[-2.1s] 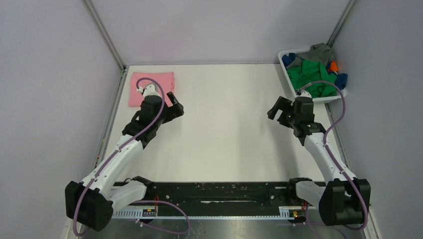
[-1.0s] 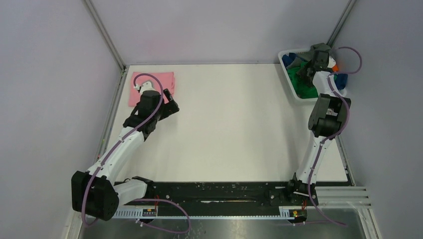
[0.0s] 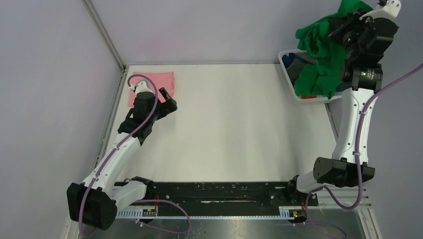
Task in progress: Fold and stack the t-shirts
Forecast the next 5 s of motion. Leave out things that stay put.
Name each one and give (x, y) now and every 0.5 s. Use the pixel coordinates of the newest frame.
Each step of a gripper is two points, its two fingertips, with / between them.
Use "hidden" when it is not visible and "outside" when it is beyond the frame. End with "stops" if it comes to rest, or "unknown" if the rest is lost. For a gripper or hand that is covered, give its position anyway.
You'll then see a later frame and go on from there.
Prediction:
green t-shirt: (327, 52) (218, 58) (214, 89) (219, 116) (221, 125) (220, 118) (217, 109) (207, 102) (213, 128) (215, 147) (215, 147)
robot's left gripper: (157, 110)/(175, 102) (151, 119)/(168, 109) (152, 132)/(168, 121) (165, 144)/(180, 135) (185, 134)/(185, 133) (175, 128)/(175, 127) (142, 84)/(143, 83) (86, 77)/(87, 77) (145, 76)/(145, 75) (169, 116)/(169, 116) (171, 117)/(172, 117)
robot's right gripper: (331, 19)/(331, 19) (241, 29)/(241, 29) (263, 109)/(276, 119) (242, 131)/(259, 130) (251, 147)/(269, 147) (264, 148)/(264, 148) (298, 87)/(298, 87) (350, 69)/(350, 69) (304, 85)/(304, 85) (268, 121)/(284, 122) (227, 163)/(236, 153)

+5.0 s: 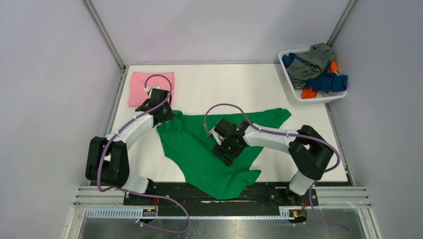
green t-shirt: (215, 147) (216, 146) (216, 145) (216, 145) (214, 141) (199, 117) (204, 115) (215, 125) (221, 135) stops
robot's left gripper: (171, 117)/(172, 117) (170, 117)/(171, 117) (170, 117)/(171, 116) (170, 117)/(170, 116) (166, 108)/(167, 108) (141, 73)/(141, 72) (101, 77)/(101, 77) (159, 42)/(160, 42) (181, 78)/(198, 77) (180, 97)/(197, 92) (187, 110)/(202, 103)
robot's right gripper: (227, 165)/(235, 155) (229, 161)/(233, 156) (228, 160)/(232, 155) (232, 159)/(232, 159) (250, 122)/(250, 122) (292, 82)/(292, 82) (325, 96)/(325, 96) (298, 77)/(298, 77) (268, 83)/(286, 81) (256, 103)/(273, 107) (250, 113)/(265, 118)

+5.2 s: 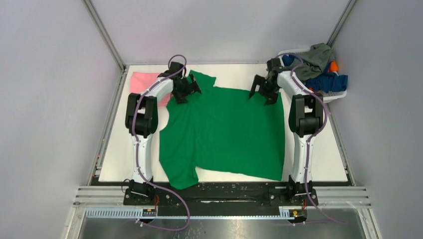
green t-shirt: (221, 131) (220, 125) (220, 122) (221, 120) (221, 120) (221, 120) (222, 119) (223, 118) (224, 117) (224, 114) (224, 110)
robot's left gripper: (188, 102)/(201, 93) (189, 97)/(201, 87) (189, 95)/(200, 84) (181, 90)/(195, 81) (170, 154)/(189, 150) (174, 175)/(186, 171) (181, 174)/(182, 174) (184, 170)/(185, 170) (191, 157)/(192, 157) (193, 135)/(193, 135) (187, 111)/(188, 110)
robot's right gripper: (250, 98)/(264, 105) (252, 93)/(266, 99) (250, 81)/(263, 89) (251, 79)/(266, 84) (258, 114)/(275, 119) (270, 137)/(287, 146) (276, 144)/(290, 157) (274, 143)/(283, 155) (278, 151)/(278, 151) (277, 144)/(277, 144) (279, 130)/(279, 130)

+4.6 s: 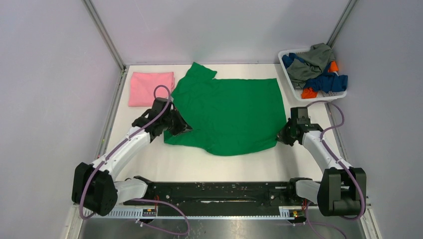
green t-shirt: (223, 113) (224, 109) (224, 106) (225, 102) (225, 102) (225, 102) (225, 104) (227, 110) (227, 116) (228, 123) (229, 141)
robot's left gripper: (191, 129)/(192, 129) (186, 105)/(187, 105) (182, 90)/(187, 87) (180, 108)/(194, 98) (190, 102)/(203, 93) (180, 83)/(192, 74) (193, 115)/(206, 106) (195, 127)/(208, 118) (195, 127)/(208, 118) (194, 132)/(208, 123) (193, 159)/(208, 151)
robot's right gripper: (277, 139)/(277, 139) (280, 125)/(280, 125) (276, 107)/(281, 112) (258, 110)/(274, 118) (252, 117)/(268, 124) (254, 119)/(270, 126) (255, 123)/(271, 129) (260, 127)/(276, 133) (253, 110)/(267, 117) (256, 128)/(271, 136) (264, 146)/(280, 154)

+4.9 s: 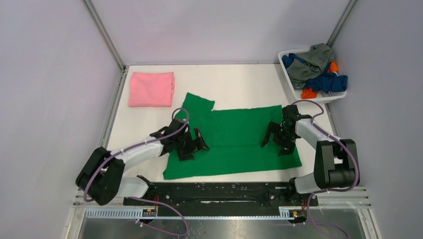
robot's left gripper: (194, 157)/(209, 149) (187, 126)/(203, 117) (180, 91)/(195, 86) (186, 100)/(191, 98) (191, 104)/(191, 104) (194, 105)/(194, 105) (184, 103)/(191, 102) (182, 99)/(193, 97) (189, 102)/(191, 102) (189, 106)/(190, 106) (194, 117)/(194, 118)
robot's right gripper: (263, 146)/(279, 153) (265, 117)/(282, 123) (269, 105)/(281, 97) (268, 111)/(278, 104) (272, 110)/(273, 110) (276, 111)/(276, 111) (275, 119)/(275, 119) (274, 117)/(274, 117) (274, 117)/(274, 117) (275, 117)/(275, 117) (279, 123)/(279, 123)

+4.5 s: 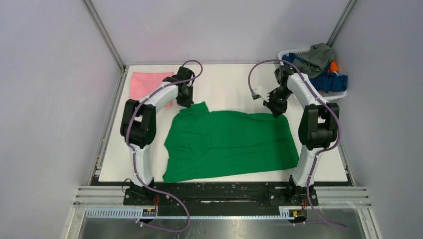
green t-shirt: (229, 143) (230, 147) (231, 151) (231, 153) (231, 153) (231, 153) (231, 154) (231, 154) (228, 157) (226, 157) (230, 138)
robot's left gripper: (189, 106)/(190, 106) (193, 120)/(193, 120) (187, 146)/(187, 147) (177, 157)/(195, 155) (191, 140)/(209, 136) (202, 152)/(219, 153) (204, 173)/(220, 179) (205, 143)/(222, 143) (181, 172)/(200, 170) (193, 153)/(212, 150) (202, 124)/(217, 116)
robot's right gripper: (275, 117)/(275, 117) (279, 124)/(279, 124) (286, 136)/(286, 136) (291, 138)/(285, 122) (275, 82)/(295, 77) (274, 92)/(292, 95) (268, 95)/(282, 103) (258, 114)/(273, 122) (259, 120)/(274, 128) (253, 126)/(269, 133) (250, 135)/(266, 141)

